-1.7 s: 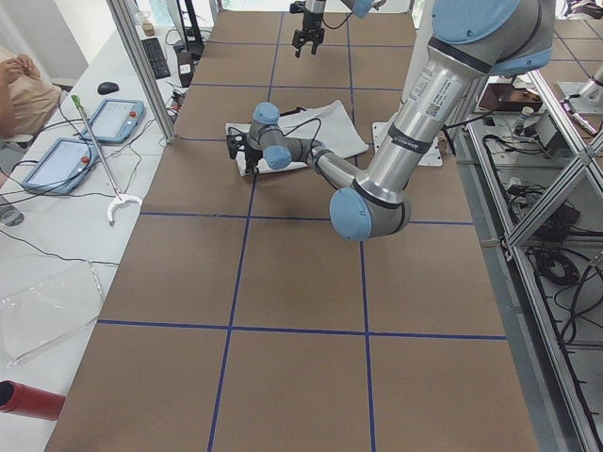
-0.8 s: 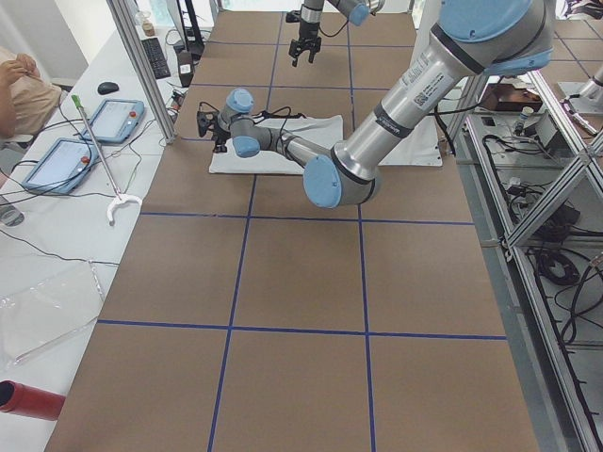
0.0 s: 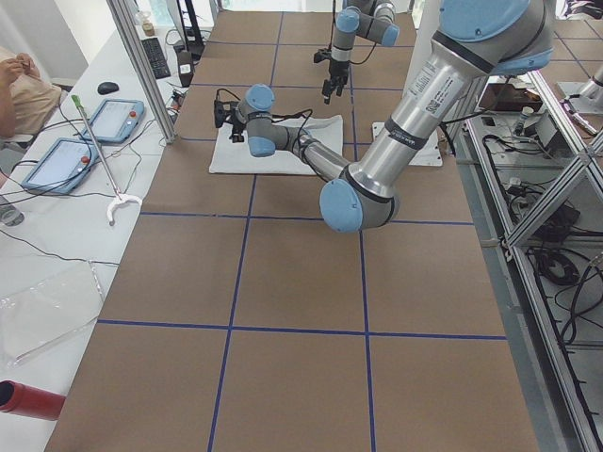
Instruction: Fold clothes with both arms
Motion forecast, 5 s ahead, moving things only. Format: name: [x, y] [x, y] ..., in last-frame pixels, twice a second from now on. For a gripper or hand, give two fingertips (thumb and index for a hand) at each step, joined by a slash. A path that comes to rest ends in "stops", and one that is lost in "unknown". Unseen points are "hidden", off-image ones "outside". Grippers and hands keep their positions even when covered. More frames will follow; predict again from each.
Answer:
robot's left gripper: [231, 139]/[230, 125] [230, 151]/[228, 131] [230, 157]/[228, 134] [230, 157]/[227, 134] [230, 159]/[228, 136] [233, 162]/[231, 139] [235, 164]/[233, 140] [268, 155]/[261, 133] [318, 156]/[308, 138] [341, 170]/[332, 154] [345, 170]/[339, 161]
robot's right gripper: [329, 108]/[340, 101] [330, 122]/[341, 113] [328, 129]/[339, 120] [330, 129]/[340, 121] [330, 131]/[340, 123] [332, 131]/[336, 128] [328, 125]/[330, 124] [328, 120]/[330, 119] stops

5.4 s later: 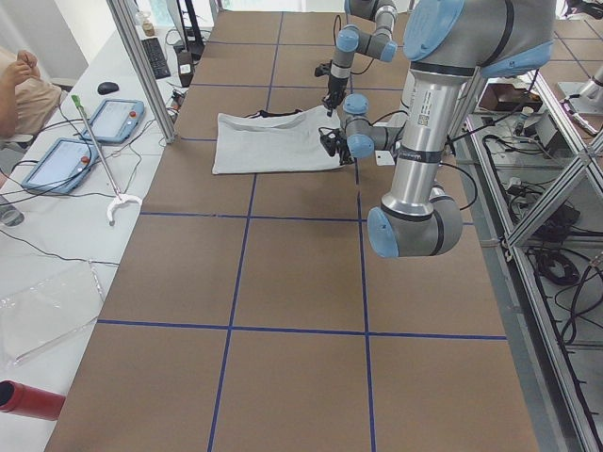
white shirt with black trim: [278, 142] [285, 141] [292, 140] [290, 140] [286, 140] [282, 141] stops
robot's left gripper: [342, 163]/[341, 162] [352, 141]/[352, 141] [348, 123]/[347, 123] [301, 127]/[301, 126] [278, 143]/[278, 142] [254, 155]/[253, 153] [225, 174]/[225, 157] [206, 196]/[214, 180] [184, 230]/[198, 212] [167, 258]/[185, 236] [173, 262]/[194, 236]
robot's right gripper: [329, 117]/[331, 116] [343, 109]/[345, 109] [341, 95]/[343, 95] [305, 98]/[307, 97] [287, 107]/[289, 107] [263, 111]/[269, 108] [242, 87]/[253, 79] [246, 63]/[253, 54] [255, 33]/[258, 25] [271, 11]/[272, 3] [280, 5]/outside

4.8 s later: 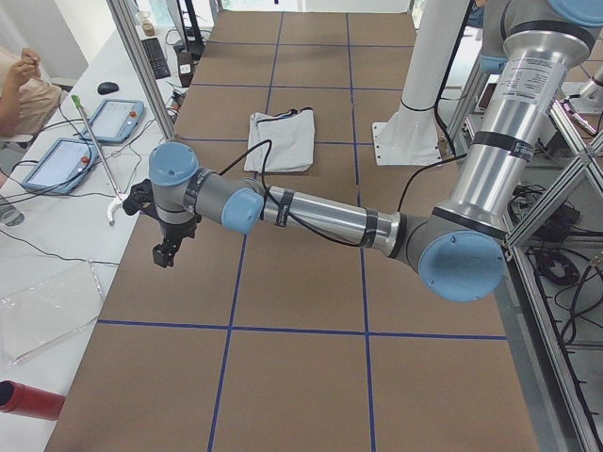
hand on the left: [29, 65]/[34, 63] [28, 64]/[33, 62] [29, 64]/[34, 62] [30, 63]/[35, 61] [31, 64]/[36, 62] [32, 64]/[37, 62] [37, 68]/[43, 68] [44, 72]/[50, 75] [64, 83]/[70, 88] [65, 90]/[71, 102] [68, 92]/[74, 108]
hand on the right: [30, 58]/[24, 53] [30, 59]/[24, 54] [31, 59]/[24, 54] [32, 59]/[24, 54] [32, 59]/[24, 54] [32, 59]/[25, 54] [38, 63]/[30, 60] [45, 67]/[38, 67] [62, 81]/[64, 87] [66, 86]/[66, 93] [69, 87]/[67, 94]
robot's left gripper: [171, 263]/[191, 238] [175, 258]/[197, 232] [180, 252]/[200, 226] [183, 253]/[203, 227] [185, 253]/[204, 228] [191, 253]/[210, 228] [192, 253]/[211, 228] [193, 253]/[212, 228] [195, 256]/[214, 231] stops
robot's right gripper: [279, 5]/outside [282, 5]/outside [285, 6]/outside [287, 6]/outside [288, 9]/[287, 1] stops

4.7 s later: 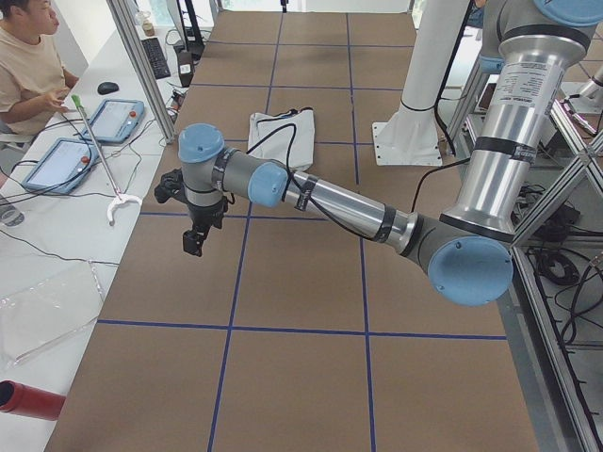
hand on the left: [65, 92]/[71, 108] [70, 92]/[77, 108] [74, 92]/[83, 108] [75, 88]/[83, 101] [74, 79]/[78, 88] stops
hand on the right: [68, 88]/[66, 95] [69, 86]/[67, 94] [70, 85]/[69, 93] [72, 80]/[71, 89] [74, 73]/[72, 83] stops
robot's left gripper: [198, 254]/[217, 229] [198, 254]/[217, 229] [198, 255]/[217, 229] [198, 254]/[217, 229] [201, 250]/[219, 225] [201, 250]/[220, 224] [201, 249]/[220, 223] [201, 247]/[220, 222] [200, 246]/[219, 221] stops

